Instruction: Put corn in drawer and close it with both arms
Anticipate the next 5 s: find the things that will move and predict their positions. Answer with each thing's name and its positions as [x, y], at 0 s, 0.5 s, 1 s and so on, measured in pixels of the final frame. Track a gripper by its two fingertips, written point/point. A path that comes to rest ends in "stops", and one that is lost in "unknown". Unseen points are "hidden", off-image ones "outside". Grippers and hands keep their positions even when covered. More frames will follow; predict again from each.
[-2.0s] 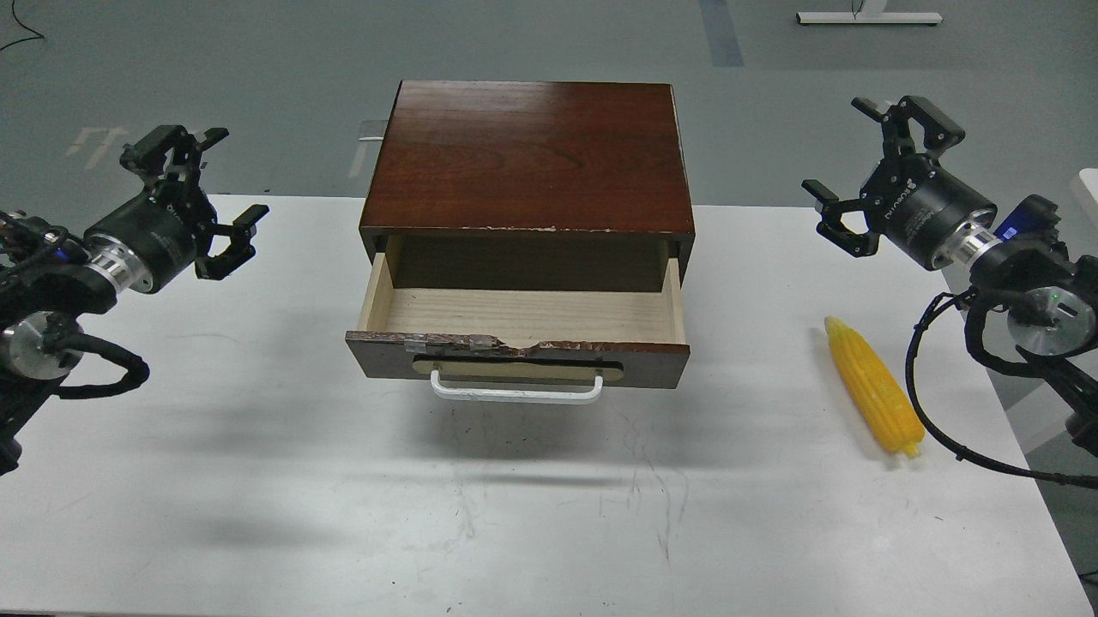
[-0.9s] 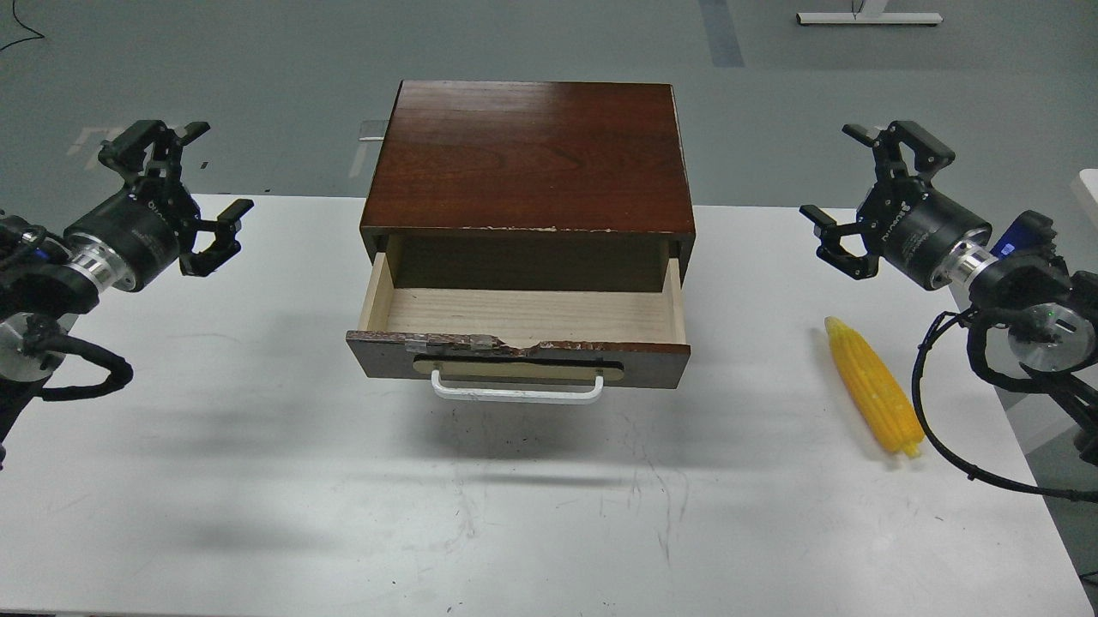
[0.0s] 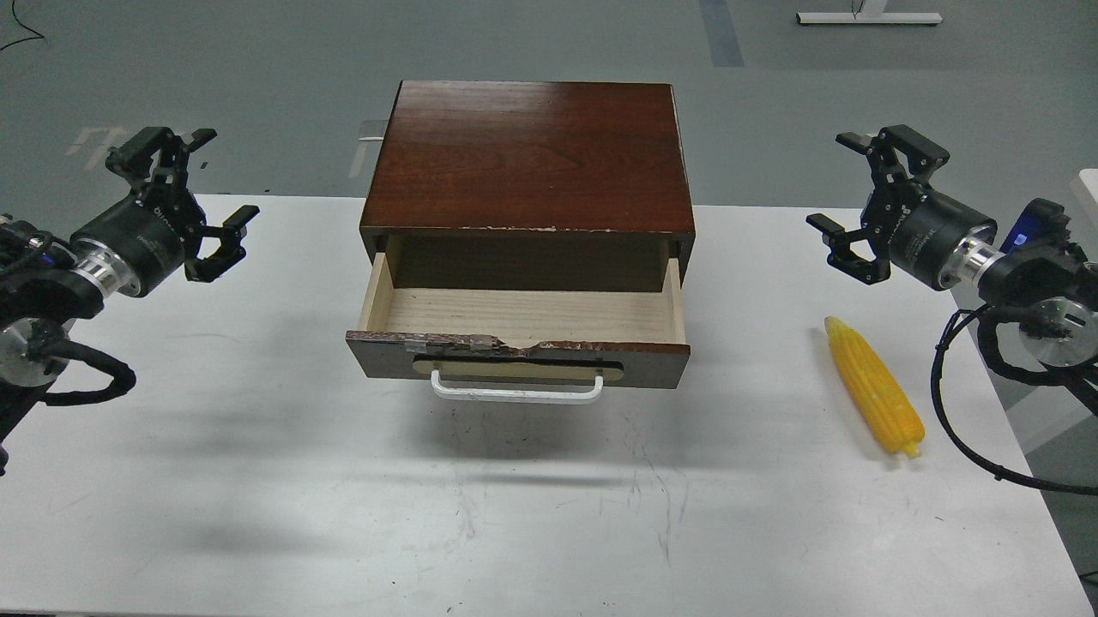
yellow corn cob: [875, 387] [875, 387] [875, 387] [875, 387] [867, 382] [813, 224] [671, 132] [538, 254] [513, 319] stops
robot's left gripper: [198, 125]/[243, 195] [192, 127]/[237, 198] [188, 145]/[233, 214] [182, 159]/[226, 227] [168, 155]/[213, 224] [163, 153]/[208, 222] [159, 153]/[204, 222] [131, 144]/[178, 215] [121, 139]/[169, 210] [94, 113]/[148, 187] outside/[163, 47]
robot's right gripper: [842, 138]/[812, 213] [836, 186]/[857, 243] [853, 326]/[915, 324] [861, 375]/[920, 361] [874, 393]/[874, 393] [849, 311]/[849, 311] [616, 155]/[616, 155] [568, 322]/[576, 233] [546, 304]/[560, 214] outside [908, 115]/[871, 190]

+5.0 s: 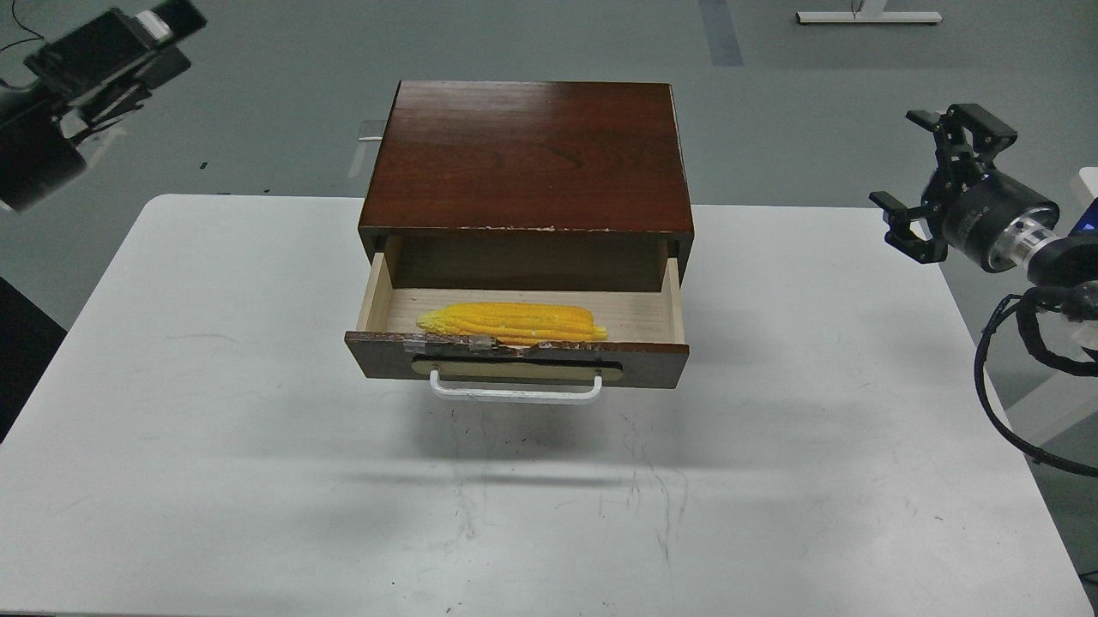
robot's left gripper: outside/[183, 37] [439, 194]/[439, 194] [513, 270]/[513, 270] [501, 253]/[501, 253] [465, 410]/[465, 410] [490, 432]/[490, 432] [471, 427]/[471, 427] [484, 421]/[484, 421] [475, 411]/[475, 411] [473, 407]/[473, 407] [477, 391]/[477, 391]
robot's right gripper: [913, 116]/[875, 190] [913, 167]/[880, 238] [934, 196]/[904, 265] [944, 225]/[918, 291] [958, 249]/[935, 314] [948, 256]/[927, 320] [948, 259]/[926, 324] [942, 270]/[922, 333] [936, 265]/[916, 329] [927, 262]/[907, 325] [926, 262]/[906, 325]

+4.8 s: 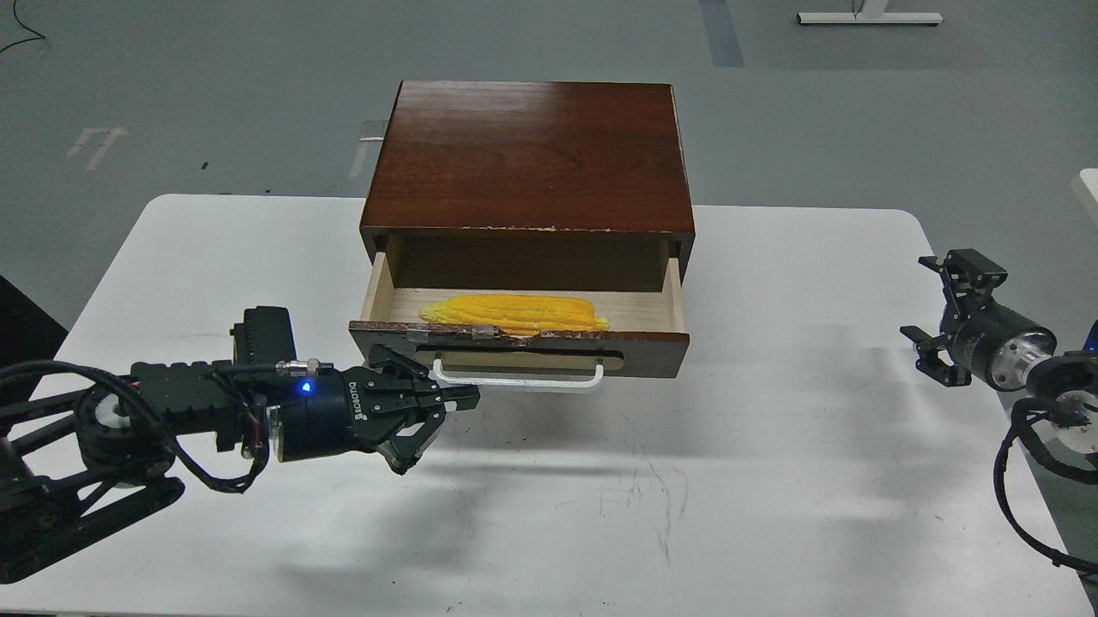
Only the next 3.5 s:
wooden drawer with white handle: [522, 319] [527, 305] [527, 289] [527, 273] [527, 265] stops
robot's left gripper: [472, 395]/[472, 395] [486, 372]/[486, 372] [491, 349]/[491, 349] [491, 321]/[491, 321] [502, 306]/[502, 306] [500, 296]/[500, 296] [512, 318]/[479, 283] [214, 80]/[250, 153]
robot's right gripper: [926, 262]/[907, 325] [926, 262]/[906, 325] [921, 261]/[902, 325] [920, 263]/[901, 326] [922, 264]/[903, 327] [922, 265]/[903, 329] [928, 258]/[908, 322] [945, 125]/[896, 191]

